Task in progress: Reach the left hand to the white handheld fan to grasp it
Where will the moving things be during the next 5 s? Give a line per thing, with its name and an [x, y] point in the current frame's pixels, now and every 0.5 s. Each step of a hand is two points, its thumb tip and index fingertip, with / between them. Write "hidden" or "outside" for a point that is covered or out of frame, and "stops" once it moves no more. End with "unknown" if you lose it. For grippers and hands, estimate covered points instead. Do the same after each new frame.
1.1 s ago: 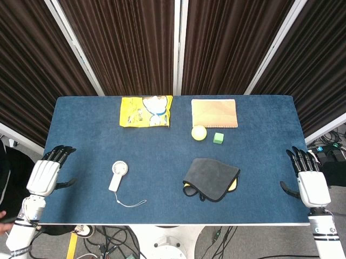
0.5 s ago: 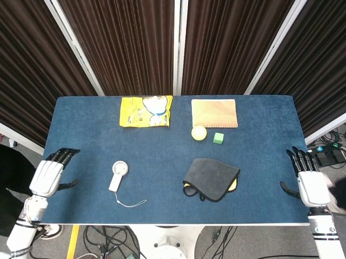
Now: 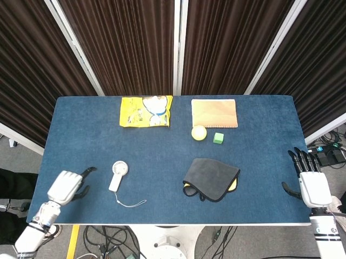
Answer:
left robot hand: [89, 186]/[96, 169] [101, 193]/[109, 176] [109, 195]/[121, 179] [109, 190]/[117, 175] stops

